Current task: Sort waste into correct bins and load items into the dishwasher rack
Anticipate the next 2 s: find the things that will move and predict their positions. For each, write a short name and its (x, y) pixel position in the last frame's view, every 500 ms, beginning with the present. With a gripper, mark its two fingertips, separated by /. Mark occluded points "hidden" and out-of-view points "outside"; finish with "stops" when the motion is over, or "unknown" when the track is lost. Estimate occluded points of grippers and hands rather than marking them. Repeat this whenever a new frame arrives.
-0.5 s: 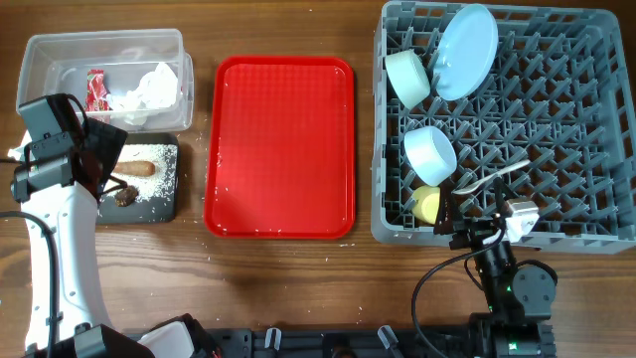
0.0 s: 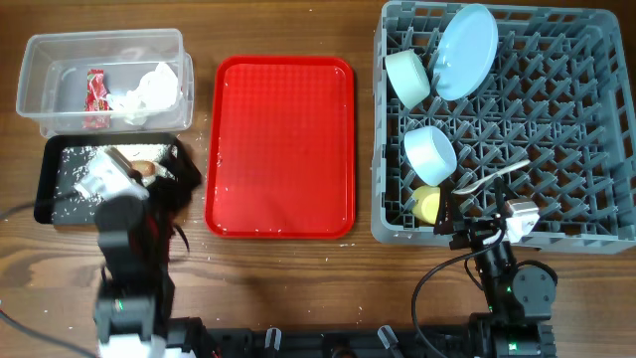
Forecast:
robot's left gripper: (136, 170)/(176, 142) (161, 197)/(204, 185) stops

